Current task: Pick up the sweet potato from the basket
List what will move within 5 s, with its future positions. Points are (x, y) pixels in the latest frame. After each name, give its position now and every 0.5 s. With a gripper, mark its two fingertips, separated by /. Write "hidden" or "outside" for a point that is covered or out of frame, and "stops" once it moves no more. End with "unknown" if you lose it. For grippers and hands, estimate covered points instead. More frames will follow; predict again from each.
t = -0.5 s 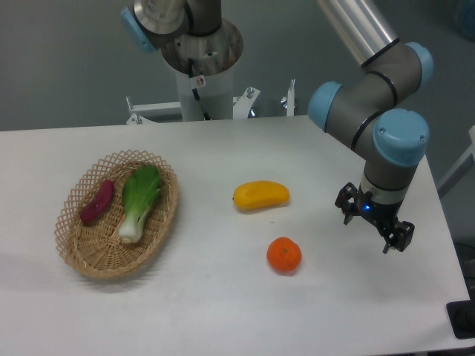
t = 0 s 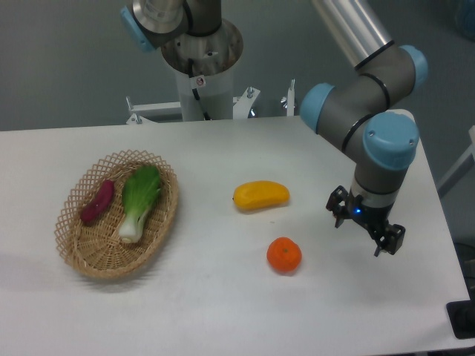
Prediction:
purple sweet potato: (97, 202) (97, 202) (97, 202) (97, 202) (97, 202) (97, 202) (97, 202) (98, 202) (98, 202) (96, 205) (107, 219)
gripper: (379, 252)/(343, 225) (351, 264)/(313, 240) (265, 267)/(231, 240) (171, 263)/(147, 232) (131, 244)/(113, 211) (113, 237)/(94, 204) (99, 233)/(82, 200) (96, 228)/(82, 201) (94, 220)/(87, 205) (90, 217)/(86, 210) (93, 233)/(89, 225)

